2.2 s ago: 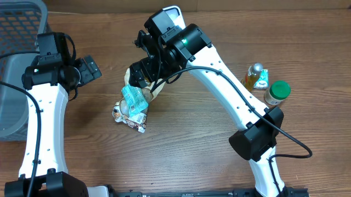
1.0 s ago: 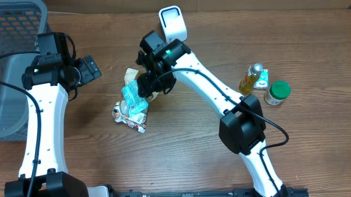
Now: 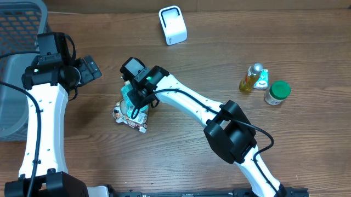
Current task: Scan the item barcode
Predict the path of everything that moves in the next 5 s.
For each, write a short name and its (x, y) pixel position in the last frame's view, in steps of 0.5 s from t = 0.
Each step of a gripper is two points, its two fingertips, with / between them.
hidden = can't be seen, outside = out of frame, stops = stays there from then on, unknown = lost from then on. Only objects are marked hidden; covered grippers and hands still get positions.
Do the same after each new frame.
teal packet: (134, 99) (137, 96) (136, 97) (136, 97) (136, 97) (136, 97) (136, 97) (138, 97) (148, 88) (174, 85) (186, 87)
robot's right gripper: (143, 100)/(145, 98) (146, 91)/(146, 91) (187, 74)/(187, 74) (148, 79)/(165, 73) (136, 82)/(154, 73) (135, 89)/(149, 82) (141, 94)/(149, 89) (145, 93)/(146, 92) (149, 89)/(149, 89) (191, 76)/(191, 76) (192, 98)/(196, 97)

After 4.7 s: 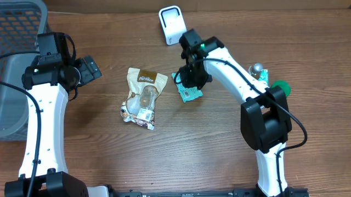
teal packet: (187, 86) (185, 87) (178, 102) (178, 102) (178, 102) (177, 102) (176, 102) (175, 102) (174, 102) (175, 102) hidden
robot's right gripper: (191, 86)/(193, 86) (191, 100)/(195, 99) (180, 102)/(185, 100) (180, 98)/(186, 95) (174, 86)/(180, 84) (177, 96)/(182, 94) (175, 92)/(182, 89) (176, 109)/(182, 106) (173, 113)/(184, 108) (177, 107)/(183, 105) (176, 109)/(182, 105)

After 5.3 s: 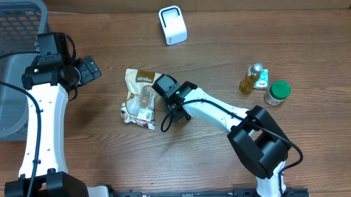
teal packet: hidden hidden hidden (177, 103) (179, 107) (181, 110) stops
robot's right gripper: (179, 112)/(185, 107) (166, 110)/(180, 99) (164, 80)/(182, 71) (164, 91)/(182, 82) (186, 95)/(205, 91) (186, 90)/(210, 88) (203, 91)/(225, 96) (202, 93)/(224, 99) (200, 97)/(221, 101) (189, 107)/(203, 111) (188, 109)/(198, 112)

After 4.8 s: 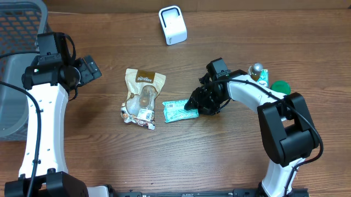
teal packet: (180, 111) (179, 111) (179, 111) (178, 110) (176, 110) (173, 109) (171, 108) (171, 108) (176, 100) (185, 92) (188, 90)
robot's right gripper: (189, 109)/(198, 112) (185, 102)/(193, 104) (182, 92)/(203, 97) (192, 105)/(207, 110) (192, 107)/(202, 111) (185, 102)/(191, 104) (185, 106)/(193, 108) (183, 104)/(185, 105) (191, 93)/(192, 93) (202, 84)/(202, 84) (203, 85)/(203, 85)

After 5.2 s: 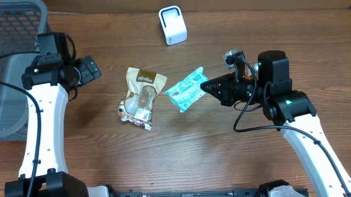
teal packet: (188, 90) (187, 93) (189, 97) (199, 100) (200, 74) (197, 39) hidden hidden hidden hidden hidden
robot's right gripper: (203, 85)/(203, 85) (201, 87)/(201, 87) (204, 92)/(204, 92) (212, 98)/(212, 98) (221, 61)/(221, 61) (199, 32)/(199, 32) (184, 11)/(184, 11) (182, 8)/(182, 8) (179, 19)/(179, 19) (172, 32)/(172, 32) (175, 28)/(175, 28)

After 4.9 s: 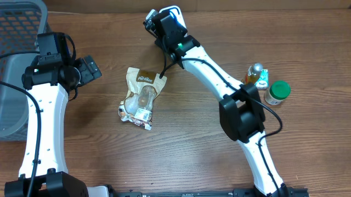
teal packet: hidden (201, 57) (207, 92) stops
robot's right gripper: (173, 32)/(173, 32) (207, 54)/(207, 54) (209, 86)/(212, 85) (192, 78)/(216, 72) (191, 80)/(194, 80) (191, 86)/(195, 85) (208, 87)/(210, 86) (207, 62)/(212, 62) (157, 70)/(182, 67) (138, 90)/(161, 86) (141, 89)/(164, 84)

